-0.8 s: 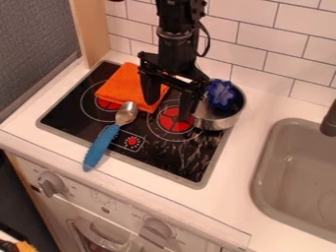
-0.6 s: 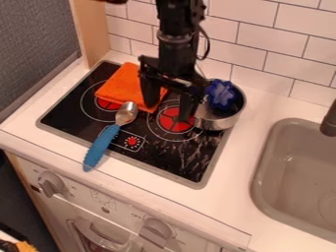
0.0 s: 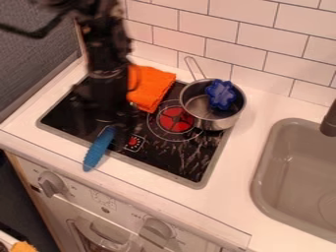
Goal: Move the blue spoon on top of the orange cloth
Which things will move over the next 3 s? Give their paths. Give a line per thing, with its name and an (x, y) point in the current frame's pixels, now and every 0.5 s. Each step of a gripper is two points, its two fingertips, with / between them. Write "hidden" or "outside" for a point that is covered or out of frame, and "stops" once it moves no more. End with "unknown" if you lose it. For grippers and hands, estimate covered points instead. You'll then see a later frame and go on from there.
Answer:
blue-handled metal spoon: (110, 136) (110, 136) (110, 136) (106, 128) (97, 88) (118, 81) (130, 76)
black robot gripper: (86, 136)/(119, 150) (72, 145)/(103, 159) (77, 156)/(102, 167) (77, 153)/(98, 162) (71, 111)/(93, 115) (94, 101)/(114, 106) (109, 95)/(127, 100)

